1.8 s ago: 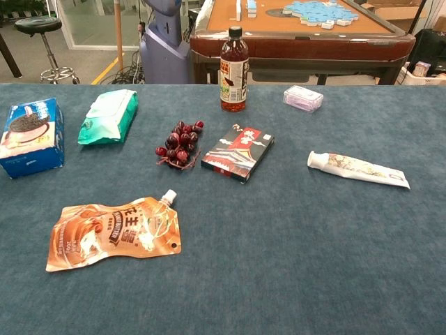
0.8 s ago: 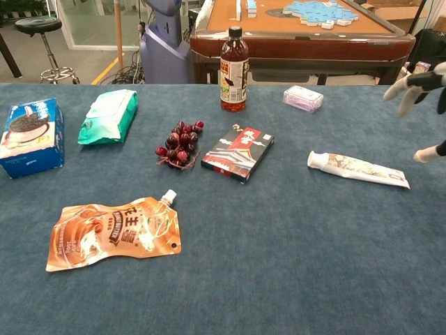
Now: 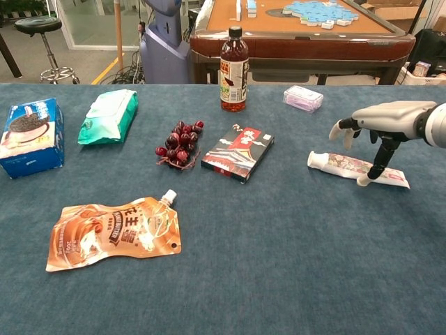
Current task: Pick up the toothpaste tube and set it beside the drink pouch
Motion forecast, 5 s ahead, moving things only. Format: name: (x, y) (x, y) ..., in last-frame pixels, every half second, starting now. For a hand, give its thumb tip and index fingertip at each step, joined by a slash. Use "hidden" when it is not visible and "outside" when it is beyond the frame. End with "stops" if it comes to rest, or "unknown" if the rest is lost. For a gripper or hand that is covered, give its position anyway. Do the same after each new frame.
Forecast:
white floral toothpaste tube: (358, 169) (361, 179) (361, 179) (364, 181) (367, 180) (365, 172) (332, 146) (297, 138) (275, 147) (265, 153) (265, 151)
left robot hand: outside outside outside outside outside outside (41, 173)/(87, 119) (103, 185)/(172, 131) (136, 192)/(205, 144) (144, 200)/(212, 157) (136, 204)/(206, 161)
right robot hand: (359, 182)/(331, 138) (364, 198)/(332, 152) (361, 196)/(336, 159) (362, 193)/(345, 167) (358, 188)/(347, 167) (347, 178)/(339, 159) (314, 154)/(302, 135) (279, 147)/(266, 129) (257, 156)/(245, 138) (247, 163)/(235, 145) (247, 162)/(235, 144)

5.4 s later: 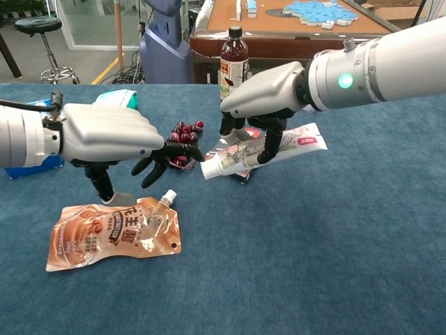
white floral toothpaste tube: (264, 151) (262, 153) (262, 149) (258, 144) (255, 141) (252, 139) (249, 137) (247, 136) (242, 136) (237, 130) (247, 117)
left robot hand: (135, 202)/(203, 160) (135, 207)/(203, 166) (134, 211)/(201, 170) (136, 213)/(202, 175) (139, 214)/(205, 176) (139, 214)/(204, 176) (138, 214)/(203, 175) (137, 216)/(195, 182) (135, 215)/(185, 189) (137, 214)/(184, 191) (132, 209)/(191, 174)
right robot hand: (246, 161)/(233, 144) (243, 163)/(231, 146) (241, 163)/(229, 144) (235, 161)/(225, 143) (232, 159)/(223, 142) (228, 157)/(220, 140) (223, 156)/(216, 138) (220, 152)/(214, 135) (216, 149)/(210, 133) (207, 144)/(202, 127) (216, 130)/(212, 113)

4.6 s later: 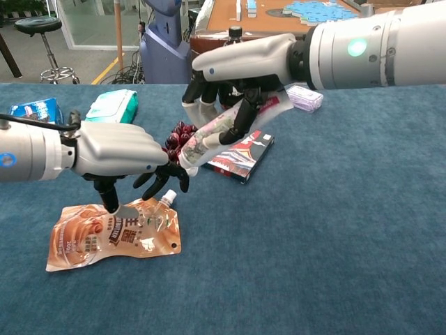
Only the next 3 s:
white floral toothpaste tube: (236, 128) (249, 114) (275, 114) (254, 131) (246, 157) (233, 185) (226, 199)
left robot hand: (137, 214)/(185, 191) (130, 208)/(193, 170) (95, 171)/(154, 133) (72, 154)/(127, 113) (64, 146)/(118, 104) (61, 139)/(112, 94) (23, 110)/(50, 68)
right robot hand: (204, 142)/(199, 125) (219, 127)/(215, 110) (245, 126)/(242, 108) (238, 149)/(237, 114) (243, 165)/(244, 130) (256, 148)/(231, 97) (353, 116)/(318, 40)

